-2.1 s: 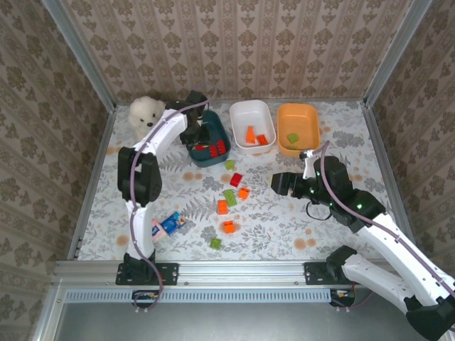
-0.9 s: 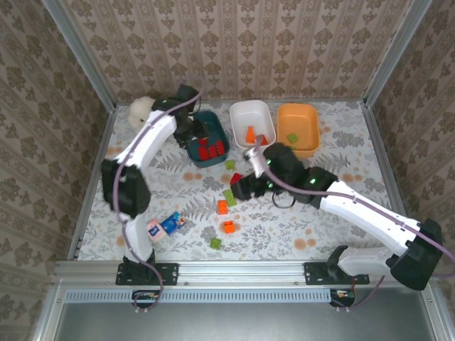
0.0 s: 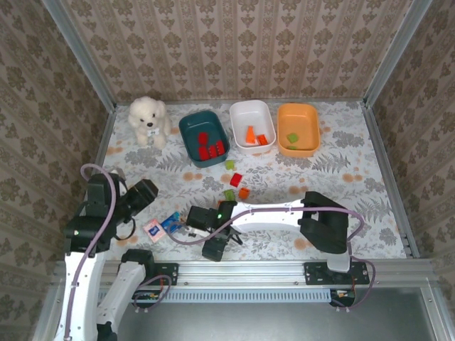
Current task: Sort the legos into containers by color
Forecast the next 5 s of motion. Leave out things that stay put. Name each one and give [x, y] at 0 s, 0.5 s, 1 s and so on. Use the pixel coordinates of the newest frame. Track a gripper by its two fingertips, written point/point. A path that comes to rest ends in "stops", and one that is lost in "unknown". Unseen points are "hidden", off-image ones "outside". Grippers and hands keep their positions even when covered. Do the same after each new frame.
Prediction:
robot's left gripper: [138, 199]/[152, 187] [138, 204]/[152, 192] [150, 202]/[163, 191] [201, 182]/[214, 177] [218, 162]/[232, 158] [220, 159]/[234, 156] [216, 164]/[231, 161] [214, 172]/[228, 171] [235, 184]/[250, 189] [237, 191]/[249, 196] [242, 188]/[248, 191]
robot's right gripper: [213, 253]/[221, 231] [217, 248]/[221, 236] [216, 228]/[220, 221] [275, 141]/[283, 140] [297, 140]/[304, 141] [298, 141]/[308, 143] [285, 120]/[301, 122] [273, 153]/[289, 153] [274, 192]/[287, 192] stops

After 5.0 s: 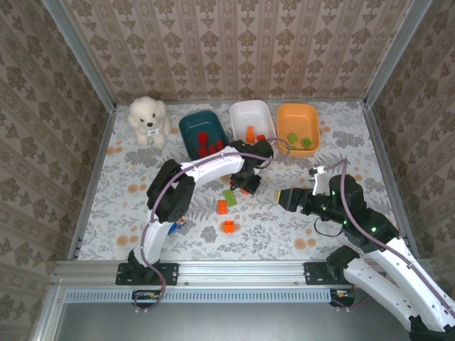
small orange lego brick: [245, 190] hidden hidden hidden [250, 119] stops
robot's left gripper: [243, 188]/[249, 191] [239, 128]/[246, 129] [243, 130]/[249, 130] [241, 127]/[246, 125] [244, 126]/[249, 122] [244, 123]/[249, 116] [244, 117]/[251, 107] [217, 98]/[226, 88] [174, 182]/[187, 175] [161, 207]/[175, 200] [159, 210]/[174, 203]
robot's right gripper: [277, 193]/[290, 193] [272, 160]/[290, 162] [272, 149]/[290, 152] [274, 147]/[292, 151] [275, 147]/[292, 152] [275, 148]/[293, 153] [276, 149]/[293, 153] [256, 165]/[275, 162] [227, 177]/[246, 170] [224, 174]/[241, 167] [223, 168]/[236, 163]

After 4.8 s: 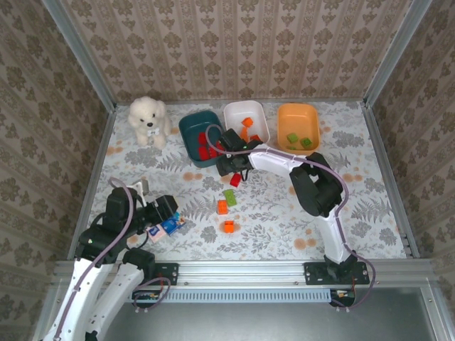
small red lego brick: [236, 180] [236, 180] [236, 180] [236, 180] [236, 180] [236, 180] [236, 180] [236, 180] [236, 177] [235, 170] [225, 145]
robot's left gripper: [159, 209]/[174, 201] [159, 210]/[174, 203] [169, 201]/[184, 195] [205, 170]/[220, 166] [218, 155]/[233, 151] [219, 154]/[234, 151] [224, 169]/[241, 170] [224, 177]/[240, 180] [234, 179]/[242, 182] [234, 174]/[241, 177] [212, 136]/[219, 136]
robot's right gripper: [223, 169]/[238, 163] [224, 165]/[233, 162] [229, 163]/[237, 160] [280, 122]/[288, 122] [288, 121]/[294, 123] [283, 123]/[296, 128] [279, 109]/[294, 113] [280, 173]/[295, 176] [280, 181]/[295, 186] [278, 180]/[292, 185] [273, 179]/[288, 183]

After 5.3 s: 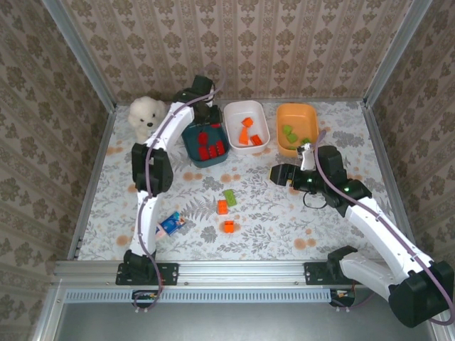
small red lego brick: [215, 122] [207, 124] [207, 131] [206, 134] [206, 134] [206, 134] [206, 134] [206, 134] [206, 134] [206, 134] hidden
long green lego brick: [230, 198] [230, 198] [230, 198] [230, 198] hidden hidden [230, 198] [230, 198] [232, 197] [274, 142] [296, 122]
robot's left gripper: [212, 122]/[218, 121] [205, 123]/[213, 121] [206, 128]/[216, 124] [191, 120]/[204, 115] [166, 186]/[182, 179] [163, 195]/[178, 188] [165, 194]/[180, 188] [167, 193]/[182, 186] [173, 191]/[187, 185] [196, 168]/[210, 161] [222, 139]/[235, 133]
robot's right gripper: [270, 173]/[284, 177] [270, 172]/[284, 176] [261, 172]/[277, 172] [229, 212]/[244, 201] [216, 219]/[234, 212] [217, 210]/[236, 207] [222, 192]/[238, 189] [225, 197]/[237, 194] [228, 194]/[236, 193] [270, 138]/[278, 138] [295, 118]/[301, 119]

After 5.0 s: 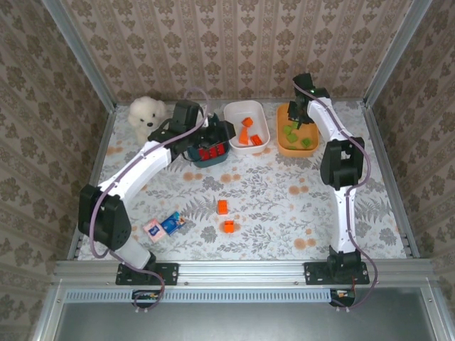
rectangular orange lego brick: [223, 207] [223, 207] [223, 207] [223, 207] [223, 208] [227, 198] hidden hidden hidden hidden [232, 122]
robot's left gripper: [221, 139]/[234, 133] [225, 143]/[239, 138] [214, 182]/[230, 180] [211, 210]/[230, 210] [218, 207]/[229, 208] [221, 203]/[227, 205] [235, 138]/[241, 138] [235, 122]/[240, 122] [235, 121]/[243, 119] [236, 121]/[246, 118] [205, 126]/[219, 120]
robot's right gripper: [295, 118]/[301, 119] [293, 122]/[305, 125] [271, 113]/[288, 116] [261, 191]/[276, 189] [262, 194]/[277, 192] [261, 195]/[276, 193] [259, 174]/[276, 172] [256, 152]/[273, 156] [257, 151]/[274, 155] [261, 144]/[279, 148] [239, 201]/[257, 188]

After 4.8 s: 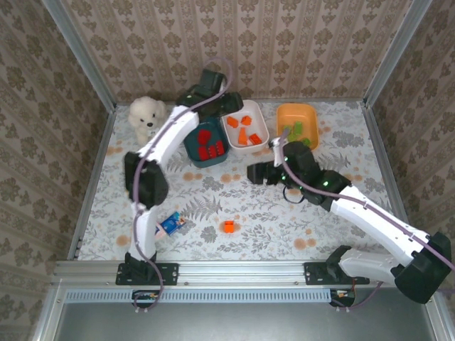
small orange lego brick: [229, 227] [229, 227] [229, 227] hidden hidden hidden hidden [252, 131] stops
robot's left gripper: [226, 109]/[239, 105] [179, 190]/[195, 185] [159, 215]/[176, 210] [159, 221]/[177, 217] [165, 217]/[182, 213] [184, 180]/[200, 174] [189, 148]/[204, 139] [193, 142]/[207, 134] [193, 141]/[207, 132] [179, 152]/[194, 144] [170, 178]/[190, 167]
robot's right gripper: [249, 168]/[268, 164] [233, 223]/[249, 211] [222, 230]/[241, 225] [224, 231]/[238, 230] [226, 218]/[233, 218] [241, 138]/[248, 139] [248, 130]/[254, 131] [247, 127]/[255, 128] [245, 123]/[256, 125] [259, 120]/[276, 121] [288, 176]/[315, 176]

